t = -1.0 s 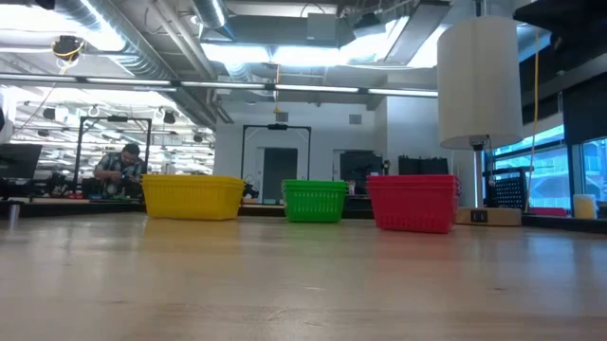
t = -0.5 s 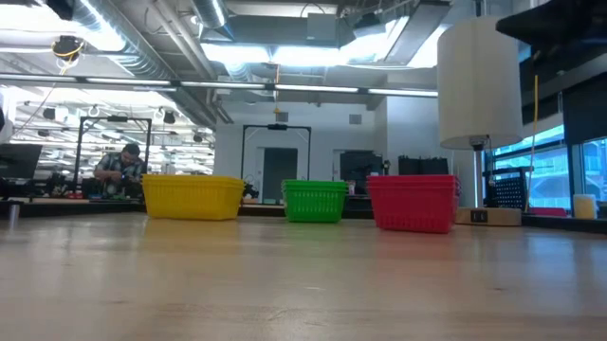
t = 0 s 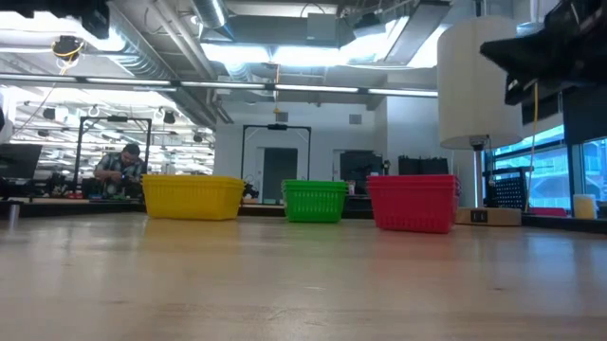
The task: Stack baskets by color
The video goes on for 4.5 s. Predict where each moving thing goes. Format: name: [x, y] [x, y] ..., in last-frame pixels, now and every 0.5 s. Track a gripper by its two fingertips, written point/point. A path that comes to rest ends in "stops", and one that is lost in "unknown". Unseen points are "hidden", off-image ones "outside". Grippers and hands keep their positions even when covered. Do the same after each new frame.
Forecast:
left gripper: outside [149, 25]/[148, 29] [148, 35]/[147, 40] [147, 46]/[146, 51] [146, 55]/[145, 60] stops
right gripper: [480, 46]/[480, 51] [487, 55]/[487, 60] [486, 63]/[487, 68] [486, 71]/[487, 76] [486, 78]/[487, 82] stops

